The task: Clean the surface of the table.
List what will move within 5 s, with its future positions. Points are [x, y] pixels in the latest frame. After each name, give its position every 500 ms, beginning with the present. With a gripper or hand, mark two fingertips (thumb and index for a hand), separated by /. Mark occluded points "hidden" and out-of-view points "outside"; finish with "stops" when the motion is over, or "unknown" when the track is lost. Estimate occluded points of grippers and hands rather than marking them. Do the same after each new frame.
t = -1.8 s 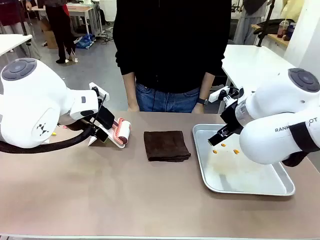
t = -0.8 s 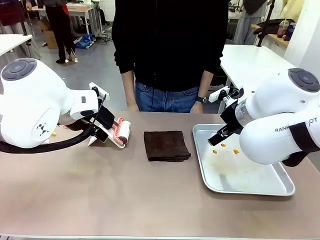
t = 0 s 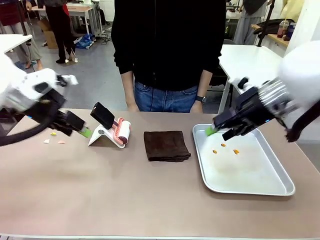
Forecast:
robot's left gripper: [91, 137]/[75, 135] [38, 119]/[29, 127] outside/[1, 123] outside/[2, 122] [14, 102]/[18, 115] [66, 84]/[61, 97] [92, 96]/[79, 109] [92, 106]/[77, 118] [94, 109]/[78, 119] [100, 108]/[84, 118] [104, 108]/[88, 118]
robot's right gripper: [223, 139]/[207, 134] [265, 110]/[268, 87] [299, 122]/[305, 100] [297, 124]/[303, 102] [289, 123]/[287, 104] [240, 117]/[224, 107] [200, 128]/[181, 120] [196, 133]/[177, 124] [200, 133]/[180, 126] [200, 135]/[179, 130] [190, 139]/[170, 135]

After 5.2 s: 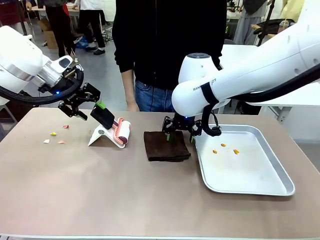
pink lint roller with black handle: [113, 124] [113, 124] [113, 124] [113, 124] [113, 124] [113, 120] [108, 108] [81, 98] [45, 105] [7, 115] [6, 122]
dark brown cloth: [166, 146] [166, 146] [166, 146] [166, 146] [165, 146] [164, 145] [167, 135] [192, 114] [226, 114] [263, 118] [273, 132]
robot's left gripper: [104, 109]/[88, 119] [105, 110]/[89, 120] [106, 111]/[96, 119] [106, 112]/[98, 118] [104, 114]/[101, 117] [105, 111]/[101, 114] [100, 98]/[97, 102] [67, 87]/[67, 92] [20, 97]/[21, 103] outside outside
robot's right gripper: [190, 141]/[169, 139] [189, 143]/[169, 141] [184, 144]/[172, 143] [179, 143]/[172, 142] [174, 143]/[172, 143] [173, 142]/[170, 141] [167, 123]/[166, 122] [188, 101]/[188, 99] [230, 95]/[231, 93] [268, 105]/[269, 102] [282, 124]/[283, 122]

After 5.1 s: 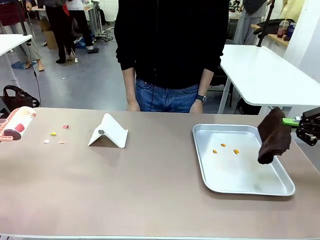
pink lint roller with black handle: [6, 124] [6, 123] [6, 123] [6, 123] [8, 123] [11, 124] [15, 126] [17, 131] [20, 136] [26, 136] [38, 134]
hand on the left: [139, 113]/[136, 120] [140, 113]/[137, 121] [141, 99]/[142, 105] [115, 95]/[103, 102] [97, 99]/[76, 107] [97, 100]/[76, 108] [97, 100]/[77, 109] [97, 101]/[77, 110] [97, 101]/[77, 110] [97, 102]/[78, 111] [105, 105]/[89, 113]
robot's left gripper: outside outside outside outside outside outside outside outside [0, 129]/outside [8, 130]/[6, 134] [22, 129]/[20, 134]

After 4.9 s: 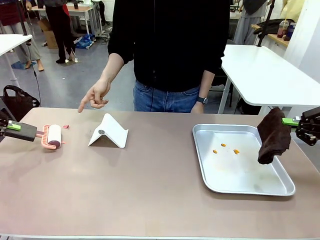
pink lint roller with black handle: [36, 134] [48, 133] [59, 130] [36, 129] [12, 128] [1, 133] [2, 133] [24, 114] [34, 119] [36, 122] [42, 122]
yellow paper scrap: hidden [62, 127] [79, 123] [52, 118] [24, 114] [8, 117] [10, 116] [44, 105] [56, 112] [59, 118] [64, 120]
hand on the left: [98, 103]/[79, 112] [134, 110]/[130, 119] [131, 115]/[127, 122] [136, 115]/[133, 122] [141, 115]/[138, 122] [150, 114]/[147, 121] [145, 115]/[141, 122] stops
hand on the right: [191, 116]/[194, 124] [187, 116]/[190, 124] [190, 115]/[193, 122] [193, 116]/[196, 123] [197, 117]/[199, 124] [203, 117]/[205, 124] [199, 118]/[202, 125] [197, 117]/[199, 124] stops
robot's left gripper: [19, 130]/[16, 134] [34, 128]/[32, 133] [46, 125]/[44, 129] [28, 110]/[27, 115] outside outside outside outside [19, 113]/[18, 117] [21, 117]/[20, 121] [28, 117]/[27, 121]

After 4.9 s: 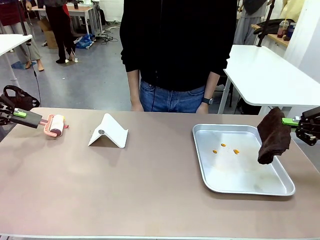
pink lint roller with black handle: [39, 122] [53, 121] [51, 119] [17, 117] [3, 129] [2, 133] stops
dark brown cloth: [274, 135] [274, 135] [274, 135] [274, 135] [274, 135] [274, 135] [274, 135] [274, 135] [272, 140] [270, 145] [261, 148]
red paper scrap: [66, 127] hidden [70, 118] hidden hidden hidden hidden hidden hidden hidden hidden
robot's left gripper: [26, 117]/[24, 121] [42, 117]/[40, 121] [42, 113]/[41, 117] outside outside outside stops
robot's right gripper: [281, 124]/[282, 122] [281, 124]/[282, 122] [281, 124]/[282, 122] [281, 124]/[282, 122] [281, 124]/[282, 122] [281, 124]/[282, 122] [281, 124]/[282, 122] [281, 124]/[282, 122] [276, 128]/[276, 125] [273, 133]/[271, 132] [261, 138]/[259, 137]

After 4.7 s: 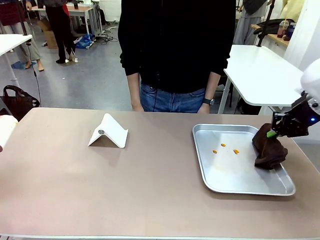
dark brown cloth: [269, 147] [256, 148] [243, 150] [226, 153] [219, 154] [222, 153] [231, 150] [238, 141] [246, 122] [251, 122] [252, 123]
robot's right gripper: [270, 137]/[268, 136] [250, 140]/[249, 138] [233, 145]/[231, 143] [214, 151]/[212, 149] [207, 152]/[206, 150] [211, 150]/[210, 149] [228, 144]/[227, 143] [232, 130]/[231, 128] [245, 111]/[246, 109] [259, 110]/[260, 107] [258, 111]/[260, 108]

